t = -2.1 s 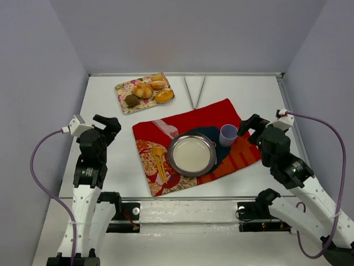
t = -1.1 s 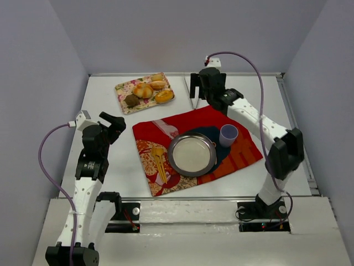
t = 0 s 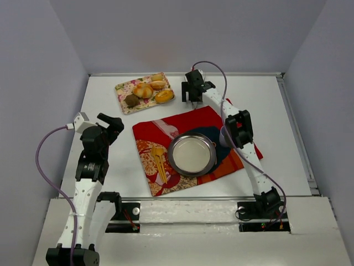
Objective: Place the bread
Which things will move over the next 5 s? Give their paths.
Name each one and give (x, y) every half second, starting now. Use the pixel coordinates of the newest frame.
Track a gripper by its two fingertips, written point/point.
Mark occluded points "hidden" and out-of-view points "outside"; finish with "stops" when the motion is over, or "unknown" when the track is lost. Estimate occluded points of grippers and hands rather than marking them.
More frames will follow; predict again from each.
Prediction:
metal tongs: (195, 91) (195, 91) (198, 91) (199, 85) (196, 66) (181, 84) hidden hidden hidden hidden (149, 102)
robot's right gripper: (187, 100)/(202, 99) (189, 95)/(203, 95) (192, 95)/(201, 95) (195, 93)/(201, 93) (193, 63)/(200, 62) (174, 95)/(180, 91) (161, 110)/(165, 103) (162, 109)/(167, 101) (159, 111)/(164, 102) (156, 111)/(161, 102) (157, 109)/(160, 104)

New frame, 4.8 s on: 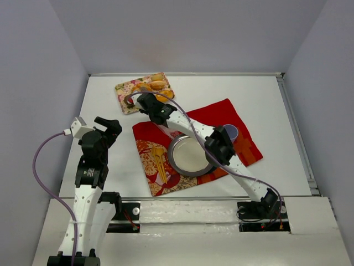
metal tongs: (149, 104) (149, 99) (172, 98) (198, 139) (206, 157) (206, 160) (206, 133) (201, 92) (189, 89) (183, 89) (181, 90)
round golden bread roll: (142, 90) (143, 85) (162, 83) (183, 125) (188, 145) (184, 152) (181, 155) stops
robot's right gripper: (157, 109)/(160, 104) (153, 103)/(156, 98) (170, 102)/(174, 98) (203, 151)/(208, 148) (209, 166)/(213, 163) (207, 170)/(215, 165) (210, 147)/(215, 145) (197, 90)/(202, 89) (185, 87)/(190, 87) (180, 90)/(188, 89) (179, 96)/(193, 93)

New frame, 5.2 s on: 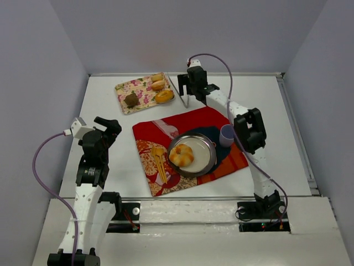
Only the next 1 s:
robot's right gripper: (182, 89)/(198, 86) (213, 104)/(231, 107) (226, 120)/(243, 125)

